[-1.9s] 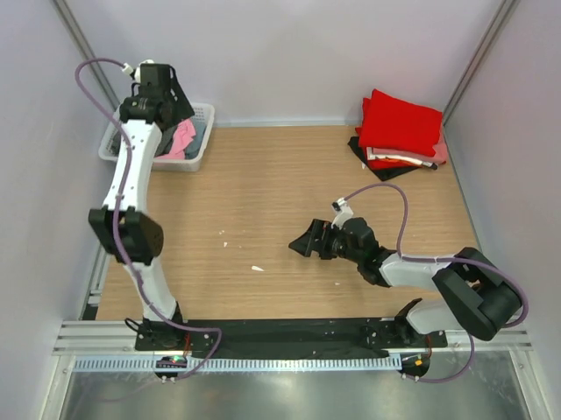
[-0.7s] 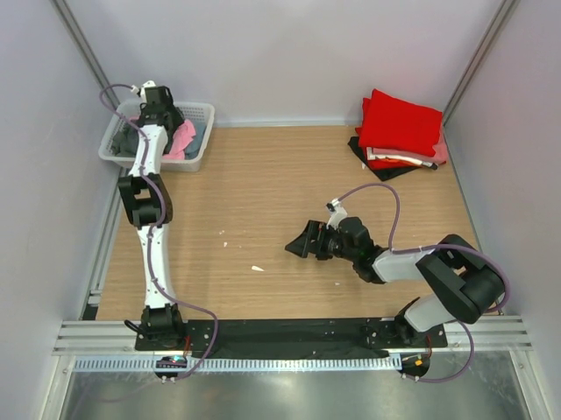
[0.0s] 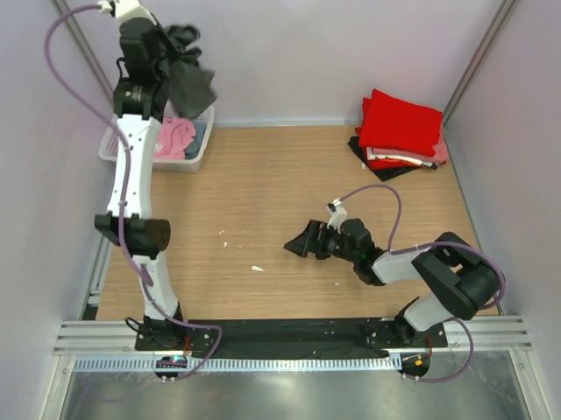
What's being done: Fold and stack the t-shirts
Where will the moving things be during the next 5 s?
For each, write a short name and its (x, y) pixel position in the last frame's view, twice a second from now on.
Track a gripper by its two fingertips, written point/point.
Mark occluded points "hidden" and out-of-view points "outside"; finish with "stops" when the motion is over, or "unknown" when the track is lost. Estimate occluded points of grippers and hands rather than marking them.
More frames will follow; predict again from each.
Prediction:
dark gray t-shirt: (186, 77) (240, 163) (249, 258) (249, 260) (249, 260) (249, 260) (261, 236) (285, 228) stops
robot's left gripper: (164, 37)/(164, 37) (164, 124)/(193, 105) (173, 232)/(202, 219) (176, 254)/(205, 243) (177, 253)/(206, 243) (178, 252)/(206, 242) (178, 252)/(206, 242) (189, 251)/(214, 243) (230, 244)/(253, 238) (249, 231)/(265, 227) (254, 226)/(265, 223)
robot's right gripper: (286, 246)/(302, 246) (323, 218)/(342, 216) (308, 250)/(333, 247) (240, 252)/(263, 244) (242, 234)/(258, 230) (249, 232)/(249, 232) (260, 165)/(260, 165) (386, 214)/(386, 214) (387, 230)/(387, 230) (383, 230)/(383, 230) (381, 232)/(381, 232)

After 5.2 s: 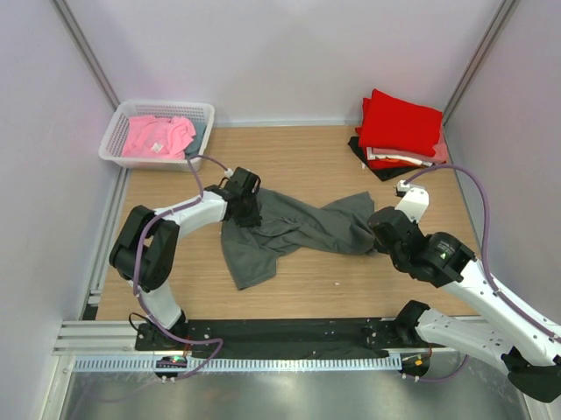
dark gray t-shirt: (288, 230) (288, 228) (281, 224) (285, 243) (287, 257) (294, 243) stops
robot's left gripper: (257, 225)/(260, 224) (253, 206)/(253, 206) (183, 152)/(183, 152) (82, 178)/(82, 178) (226, 94)/(226, 94) (222, 153)/(244, 155) (220, 208)/(243, 209) (210, 306)/(227, 303) (208, 313)/(236, 314) (236, 329)/(253, 332) (238, 337)/(247, 338)
robot's right gripper: (381, 233)/(381, 233) (385, 226)/(385, 226) (433, 194)/(433, 194) (493, 188)/(494, 188) (367, 146)/(368, 146) (345, 165)/(372, 167) (351, 199)/(377, 204) (370, 220)/(396, 232) (370, 228)/(396, 240) (372, 231)/(399, 244) (371, 232)/(397, 246)

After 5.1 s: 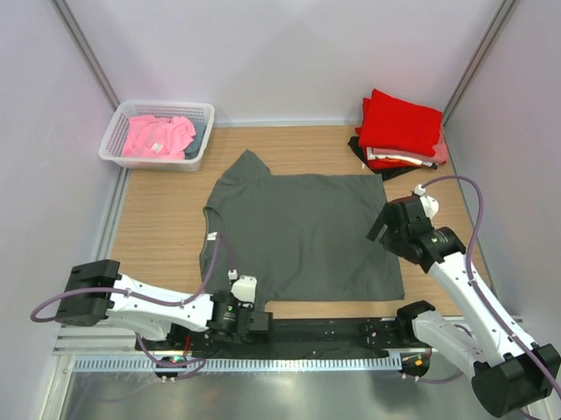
dark gray t-shirt: (295, 239) (296, 236) (297, 235) (297, 234) (297, 234) (297, 234) (297, 234) (294, 228) (292, 222) stops
robot's left gripper: (242, 334)/(242, 334) (234, 304)/(234, 304) (233, 300)/(233, 300) (236, 293)/(236, 293) (236, 293)/(236, 293) (236, 293)/(236, 293) (235, 294)/(235, 294) (235, 278)/(235, 278) (232, 248)/(232, 248) (237, 229)/(237, 229) (226, 219)/(230, 220)
robot's right gripper: (371, 235)/(397, 249) (362, 274)/(384, 282) (365, 268)/(390, 289) (342, 223)/(373, 234) (366, 276)/(380, 296) (365, 289)/(374, 305) (369, 298)/(369, 298) (368, 278)/(368, 278) (372, 252)/(372, 252) (372, 235)/(372, 235) (366, 226)/(388, 235)

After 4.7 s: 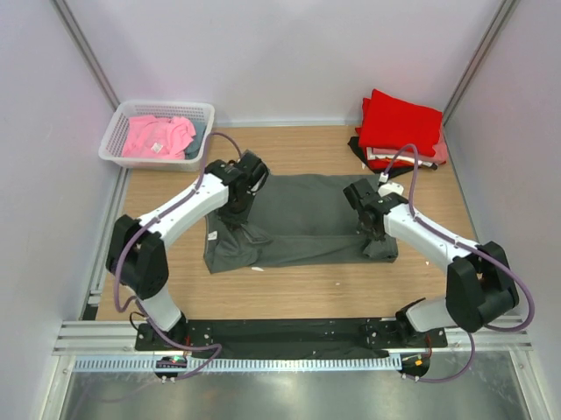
dark gray t-shirt: (294, 219) (294, 219) (294, 219) (294, 219) (293, 219) (293, 218) (293, 218) (293, 218) (293, 218) (293, 219) (294, 230)
robot's left gripper: (234, 229)/(234, 229) (212, 210)/(228, 213) (212, 257)/(230, 255) (217, 256)/(229, 254) (210, 256)/(221, 253) (210, 255)/(221, 252) (210, 255)/(221, 252) (210, 255)/(221, 252) (211, 254)/(221, 252) (212, 255)/(221, 252) (213, 276)/(223, 272)
robot's right gripper: (372, 234)/(373, 235) (365, 212)/(389, 221) (357, 236)/(381, 243) (355, 240)/(378, 245) (356, 246)/(371, 248) (360, 252)/(365, 252) (375, 226)/(375, 226) (387, 222)/(411, 223) (360, 230)/(373, 232) (359, 242)/(371, 246) (355, 257)/(370, 266)

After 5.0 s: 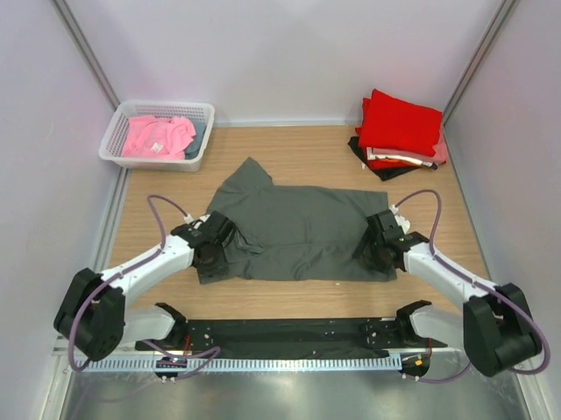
robot's left gripper: (213, 276)/(223, 272) (218, 202)/(240, 198) (246, 162)/(260, 159) (248, 161)/(261, 159) (258, 163)/(258, 163) (258, 161)/(258, 161) (255, 174)/(255, 174) (254, 169)/(254, 169) (253, 169)/(253, 169) (245, 169)/(245, 169) (233, 187)/(233, 187)
robot's right gripper: (355, 257)/(370, 266) (362, 237)/(384, 248) (367, 235)/(391, 244) (363, 234)/(387, 242) (364, 238)/(387, 246) (367, 215)/(385, 222) (378, 191)/(394, 198) (382, 193)/(392, 198) (387, 195)/(387, 195) (391, 192)/(391, 192) (396, 203)/(396, 203)

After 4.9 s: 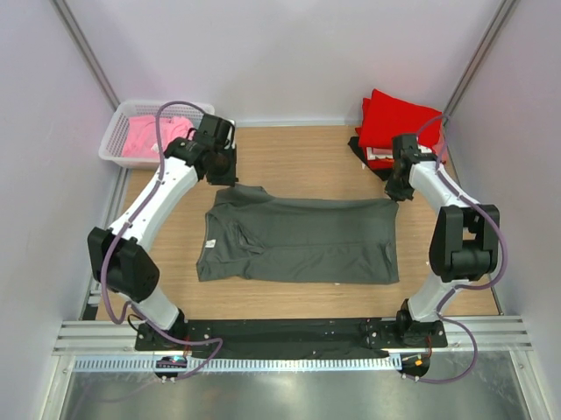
dark gray t-shirt: (296, 239) (297, 246) (297, 248) (296, 249) (296, 246) (281, 241) (273, 238) stops
robot's left gripper: (234, 184)/(234, 184) (228, 207)/(228, 207) (205, 239)/(229, 236) (217, 251)/(232, 247) (231, 232)/(242, 230) (263, 170)/(282, 169) (240, 151)/(268, 148) (225, 296)/(251, 296) (220, 314)/(243, 308) (228, 317)/(246, 311) (244, 321)/(248, 320)
robot's right gripper: (396, 199)/(396, 199) (398, 212)/(398, 212) (389, 224)/(412, 236) (348, 228)/(365, 232) (328, 251)/(345, 252) (267, 282)/(289, 278) (289, 255)/(315, 254) (304, 319)/(324, 314) (299, 319)/(315, 319) (294, 318)/(307, 319) (301, 318)/(306, 319)

